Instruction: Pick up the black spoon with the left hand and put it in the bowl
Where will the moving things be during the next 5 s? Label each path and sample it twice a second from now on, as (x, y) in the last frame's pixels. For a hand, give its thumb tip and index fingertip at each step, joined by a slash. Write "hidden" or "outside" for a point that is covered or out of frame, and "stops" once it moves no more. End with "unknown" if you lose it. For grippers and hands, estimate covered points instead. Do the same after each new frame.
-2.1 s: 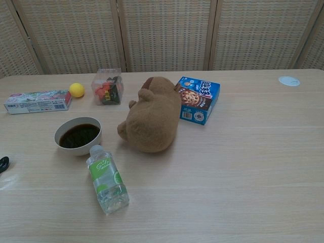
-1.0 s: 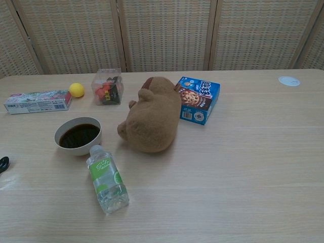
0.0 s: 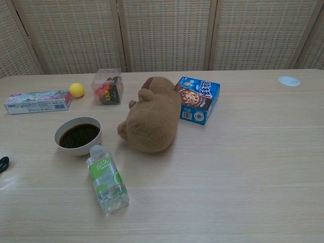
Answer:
black plastic spoon: (3, 166) (3, 166) (3, 166) (3, 166) (7, 167) (20, 168) (30, 168) (27, 171) stops
left robot hand: outside outside outside outside (1, 168)/(7, 161) (4, 163)/(30, 156) (19, 166)/(46, 159) (14, 170)/(43, 164) (10, 165)/(39, 157) (4, 166)/(34, 152) (0, 146)/(25, 122)

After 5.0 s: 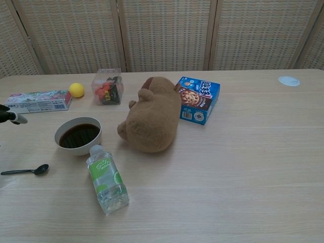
left robot hand: (0, 146)/(26, 122) (0, 144)/(13, 120) outside outside outside outside (4, 171)/(10, 164) (6, 174)/(11, 168) stops

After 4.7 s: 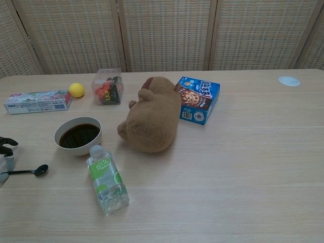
black plastic spoon: (27, 172) (27, 172) (22, 162) (8, 139) (24, 122) (48, 122) (70, 128) (82, 126) (79, 125) (74, 128) (79, 127)
left robot hand: (8, 175)/(11, 170) (8, 175)/(11, 171) (1, 165)/(3, 160) (0, 133)/(0, 129) (11, 108)/(14, 105) (38, 105)/(43, 102) (63, 112)/(68, 109) (76, 111)/(81, 108) (73, 110)/(78, 108) (67, 114)/(73, 111) (72, 112)/(77, 109)

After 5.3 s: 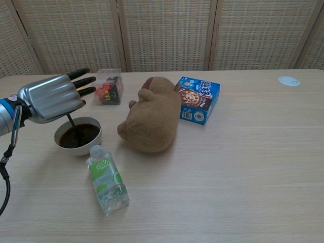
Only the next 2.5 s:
black plastic spoon: (74, 126) (81, 128) (72, 130) stops
left robot hand: (66, 110)/(71, 107) (75, 113)/(80, 110) (64, 115)/(70, 112) (53, 119)/(79, 100) (28, 119)/(57, 85) outside

